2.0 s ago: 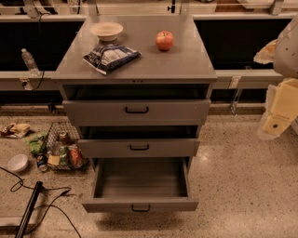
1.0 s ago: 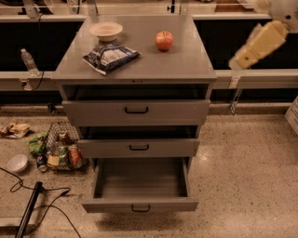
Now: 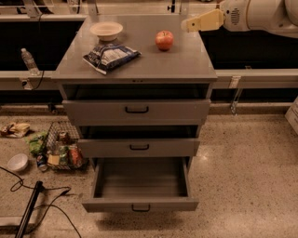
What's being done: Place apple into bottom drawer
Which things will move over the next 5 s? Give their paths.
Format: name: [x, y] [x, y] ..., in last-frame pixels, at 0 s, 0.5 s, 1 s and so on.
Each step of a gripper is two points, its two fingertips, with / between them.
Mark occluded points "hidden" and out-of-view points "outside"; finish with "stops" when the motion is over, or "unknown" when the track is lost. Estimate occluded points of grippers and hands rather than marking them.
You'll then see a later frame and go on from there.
red apple: [164, 41] [164, 41] [164, 41] [164, 41] [164, 41] [164, 41] [164, 41] [164, 41] [163, 40] [166, 37] [176, 31]
robot gripper: [183, 26]/[206, 10] [178, 43]/[199, 24] [173, 50]/[192, 30] [169, 49]/[186, 30] [162, 48]/[179, 31] [156, 47]/[173, 31] [151, 46]/[167, 32] [151, 44]/[165, 32] [152, 42]/[162, 32] [157, 38]/[163, 30] [168, 32]/[174, 24]

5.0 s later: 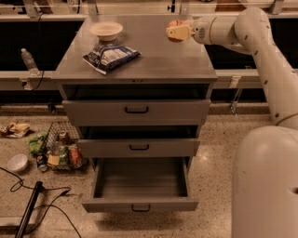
red apple: [176, 31] [186, 29] [184, 46] [178, 72] [171, 98] [162, 122] [156, 127] [144, 140] [137, 154] [139, 152] [138, 159]
robot gripper: [168, 32]/[174, 24] [177, 29]/[182, 22] [175, 46]/[180, 38] [168, 73]/[174, 64] [162, 99]/[168, 90] [153, 124]/[159, 114] [147, 129]/[153, 119] [135, 145]/[143, 132] [129, 161]/[139, 145] [130, 159]/[140, 143] [130, 167]/[139, 150]

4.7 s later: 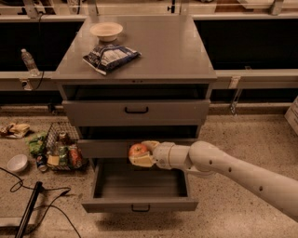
red apple: [139, 153] [137, 162] [139, 169] [143, 175] [146, 179] [146, 180] [143, 178] [144, 180] [147, 184] [149, 185] [151, 187]
robot gripper: [130, 160]/[140, 144] [130, 170]/[138, 153] [132, 177]/[140, 160] [137, 183]/[144, 166] [139, 186]/[147, 170] [140, 187]/[147, 171] [138, 185]/[145, 170] [138, 186]/[146, 170] [139, 189]/[151, 170] [155, 182]/[164, 168] [171, 175]/[176, 167]

